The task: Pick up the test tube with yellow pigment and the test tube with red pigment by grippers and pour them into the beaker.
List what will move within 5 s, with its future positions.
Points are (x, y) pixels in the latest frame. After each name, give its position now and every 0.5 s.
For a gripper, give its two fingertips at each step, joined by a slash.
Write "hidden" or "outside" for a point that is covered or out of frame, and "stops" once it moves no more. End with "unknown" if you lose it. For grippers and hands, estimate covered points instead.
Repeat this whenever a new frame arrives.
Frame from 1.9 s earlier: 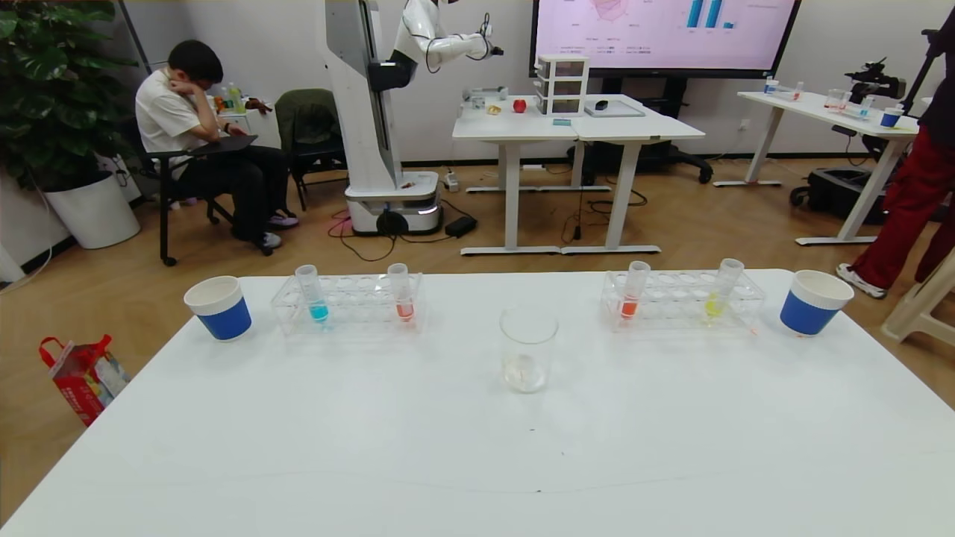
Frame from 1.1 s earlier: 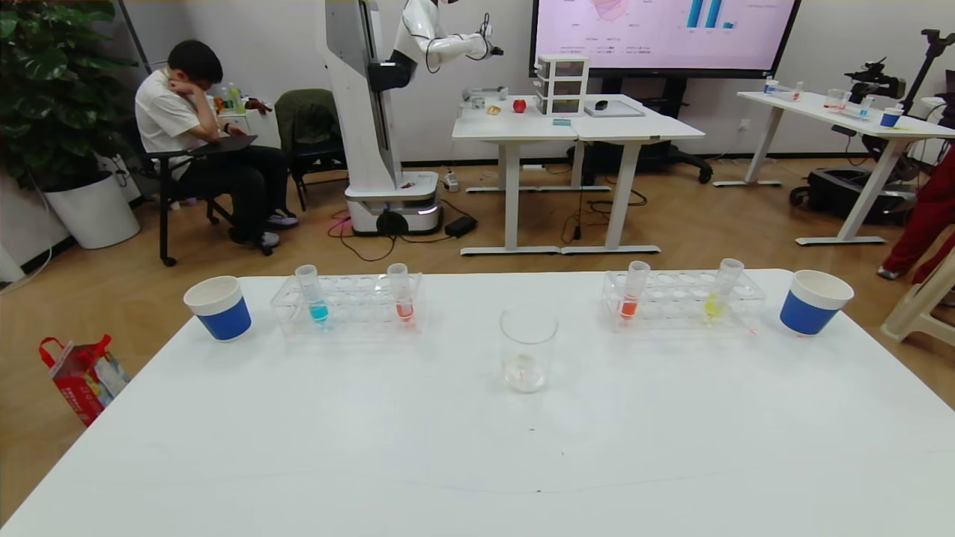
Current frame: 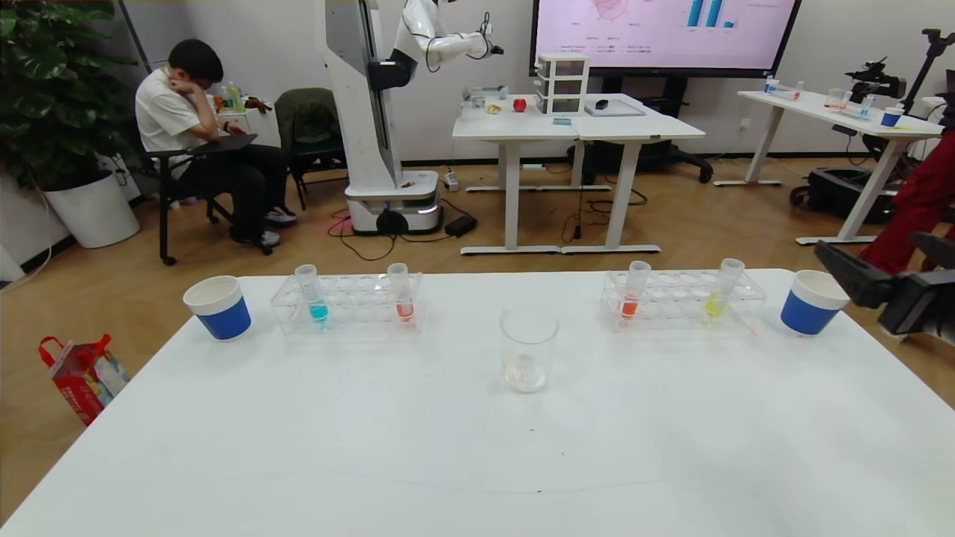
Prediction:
test tube with yellow pigment: (722, 292) (722, 292) (722, 292) (723, 292) (725, 286) (731, 268) (740, 237) (693, 205) (605, 214) (565, 235) (566, 245)
robot's right gripper: (825, 236)/(915, 233) (743, 241)/(813, 238) (712, 264)/(772, 263) (717, 254)/(732, 254) (713, 257)/(727, 257) (719, 237)/(734, 237) (732, 199)/(749, 198) (678, 169)/(695, 163) (572, 186)/(586, 172) (533, 231)/(543, 211) (537, 242)/(545, 222)

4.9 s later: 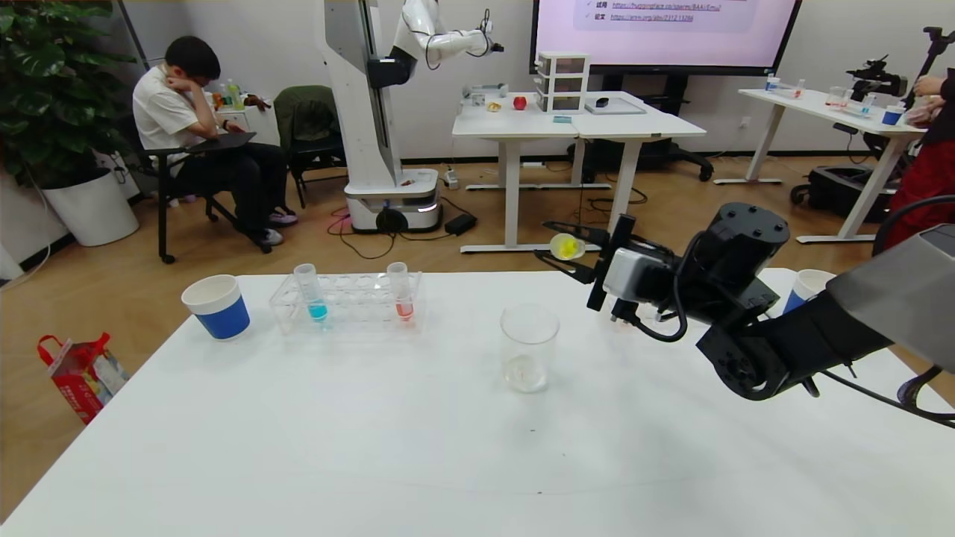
test tube with yellow pigment: (567, 246) (559, 241) (556, 251) (556, 251) (552, 254) (551, 256) (548, 258) (548, 253) (565, 239) (601, 239) (641, 238)
robot's right gripper: (537, 241)/(545, 221) (529, 234)/(536, 215) (526, 254)/(531, 236) (525, 253)/(529, 236) (521, 257)/(524, 241) (520, 262)/(522, 248) (515, 268)/(515, 255) (515, 268)/(515, 255) (530, 227)/(535, 207) (586, 150)/(604, 137) (619, 207)/(635, 200)

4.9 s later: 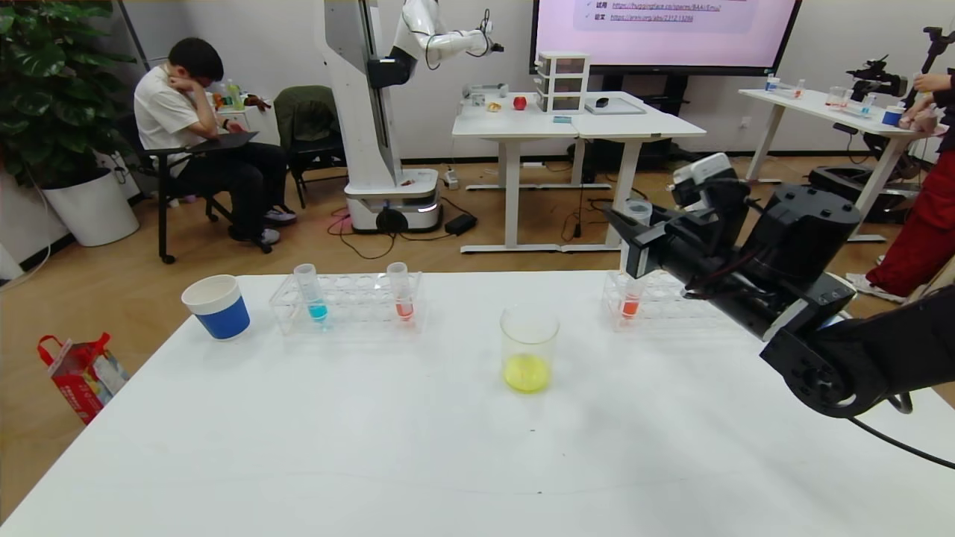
test tube with yellow pigment: (633, 239) (699, 234) (825, 239) (867, 250) (846, 265) (824, 280) (813, 294) (808, 297) (815, 299) (807, 296) (805, 296)
robot's right gripper: (614, 204)/(631, 197) (683, 194)/(700, 191) (811, 199)/(828, 198) (852, 212)/(869, 212) (834, 231)/(850, 231) (816, 243)/(846, 244) (797, 233)/(855, 234) (728, 197)/(788, 198) (761, 149)/(833, 150) outside outside

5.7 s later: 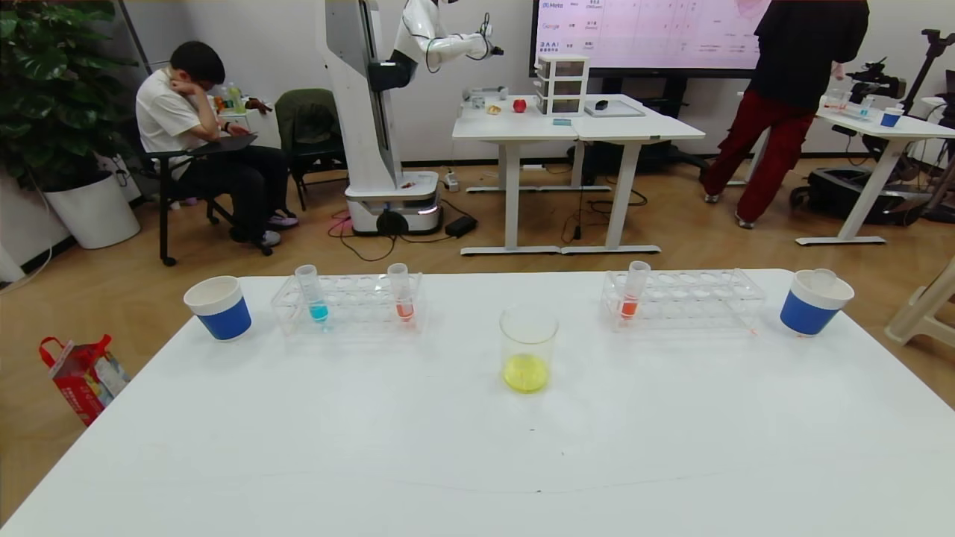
robot's left gripper: outside outside outside outside/(59, 517) (77, 280)/(186, 286) (258, 257)/(345, 254) (339, 291)/(412, 291) (364, 297)/(431, 300) (376, 278)/(437, 277) (379, 275)/(438, 274) (402, 272)/(414, 272)

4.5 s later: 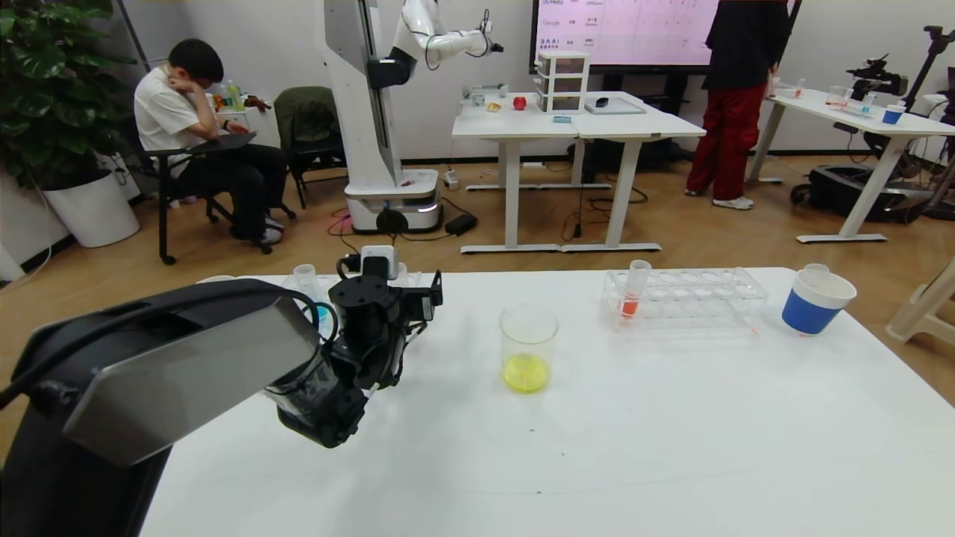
test tube with red pigment: (401, 295) (403, 294) (408, 277) (414, 259) (419, 242) (466, 247) (489, 259) (497, 266) stops
robot's left gripper: (379, 275)/(438, 275) (403, 272)/(413, 272) (401, 263)/(417, 263) (394, 226)/(412, 226) (415, 215)/(432, 217) (476, 215)/(491, 225) (511, 251)/(520, 269) (526, 260)/(530, 280) (533, 264)/(534, 284) (530, 267)/(530, 285) (527, 274)/(526, 290)

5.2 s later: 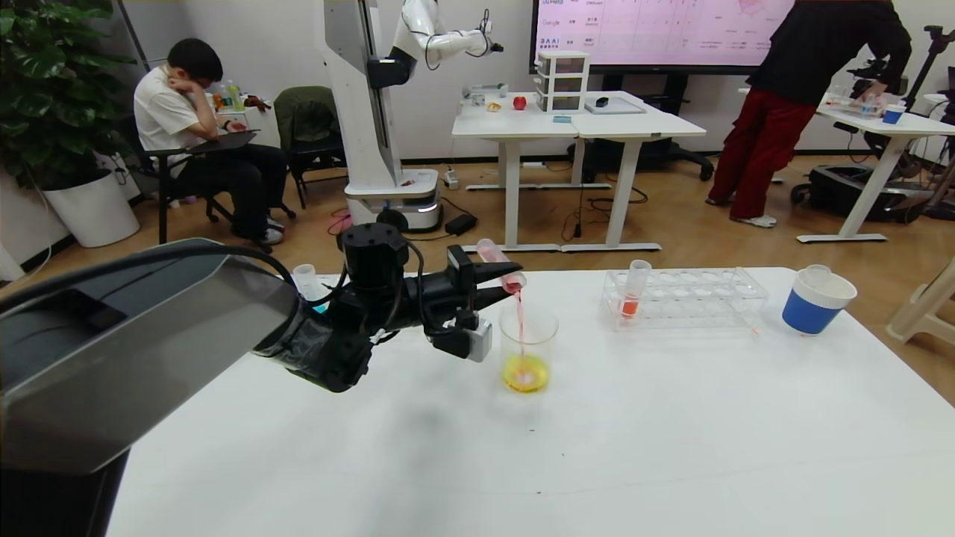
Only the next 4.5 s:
test tube with red pigment: (501, 267) (500, 257) (516, 262) (506, 253) (472, 237) (422, 220) (380, 225) (284, 210) (180, 229) (183, 247)
robot's left gripper: (525, 270)/(523, 286) (526, 263)/(523, 278) (541, 274)/(535, 287) (539, 272)/(534, 285) (495, 215)/(499, 234) (412, 178)/(430, 185) (372, 197)/(391, 195) (269, 182)/(288, 179) (154, 199)/(174, 195) (165, 219)/(184, 216)

